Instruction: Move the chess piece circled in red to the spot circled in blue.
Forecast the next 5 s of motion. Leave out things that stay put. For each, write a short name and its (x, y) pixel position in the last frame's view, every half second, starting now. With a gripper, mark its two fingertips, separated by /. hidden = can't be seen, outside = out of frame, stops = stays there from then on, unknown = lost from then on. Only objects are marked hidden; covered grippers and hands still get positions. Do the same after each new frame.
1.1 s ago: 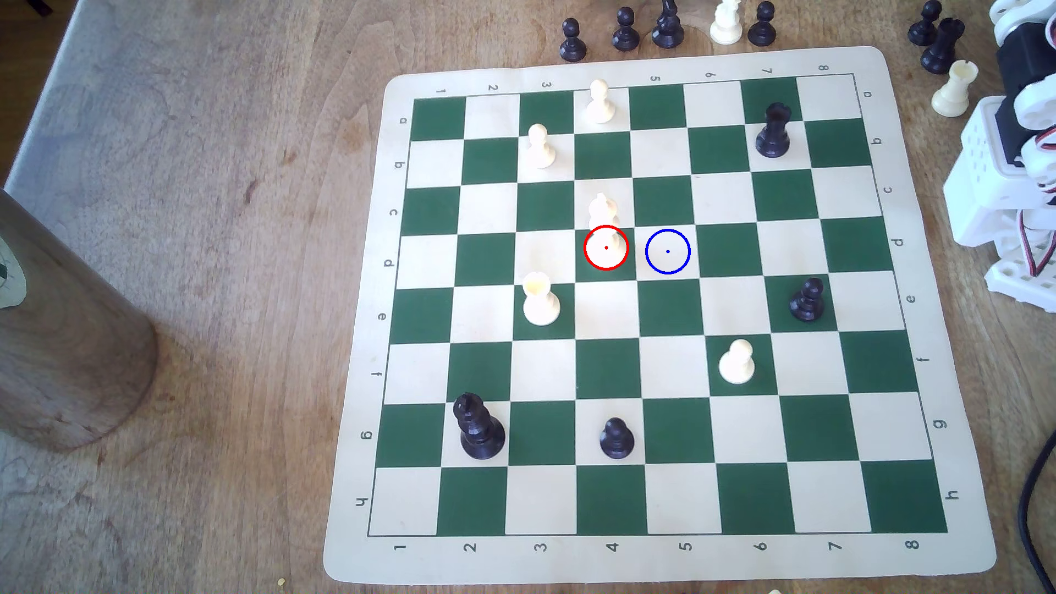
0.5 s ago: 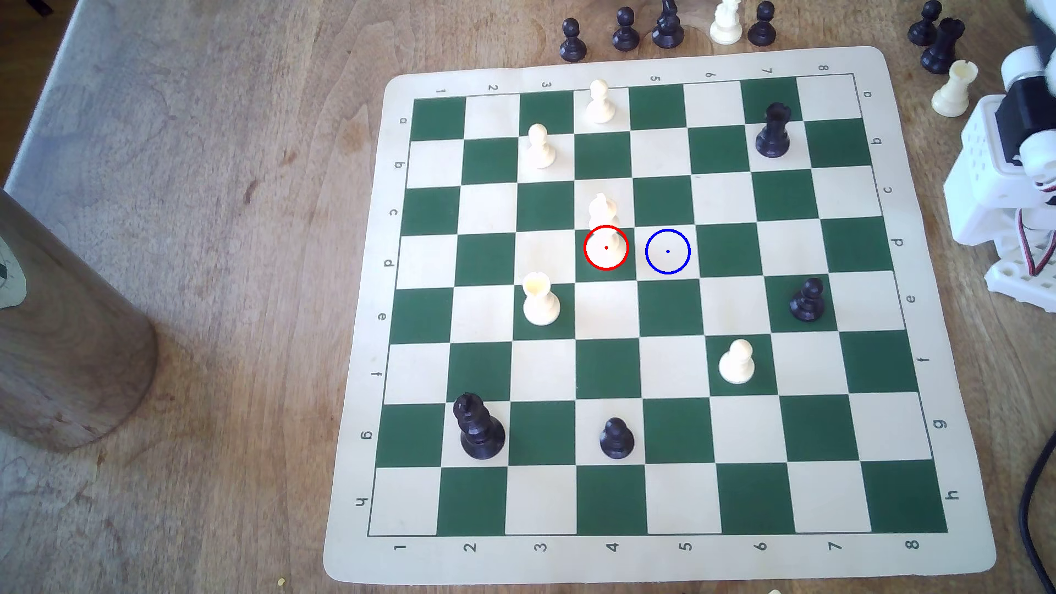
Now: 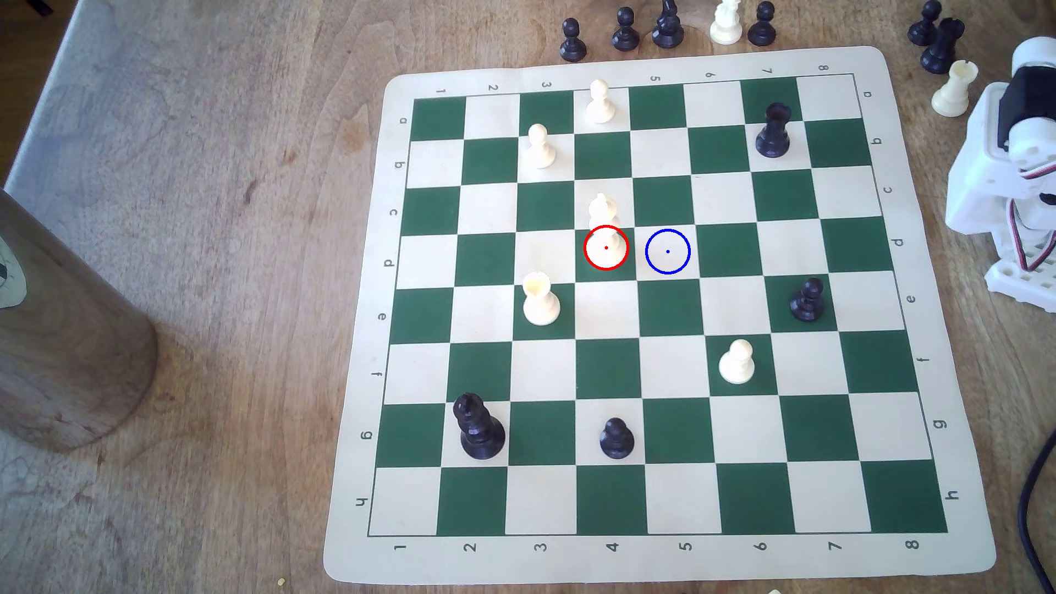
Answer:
white chess king: (606, 231) (606, 231) (606, 231) (606, 231) (606, 231) (606, 231) (606, 231) (598, 218) (607, 198) (646, 207) (662, 224)
gripper: outside (725, 123)/(725, 122) (636, 175)/(637, 169) (599, 213)/(610, 185) (598, 211)/(607, 186) (587, 223)/(597, 196) (585, 229)/(592, 212) (584, 226)/(587, 217) (580, 177)/(584, 168) (641, 212)/(643, 202) (642, 221)/(643, 211)

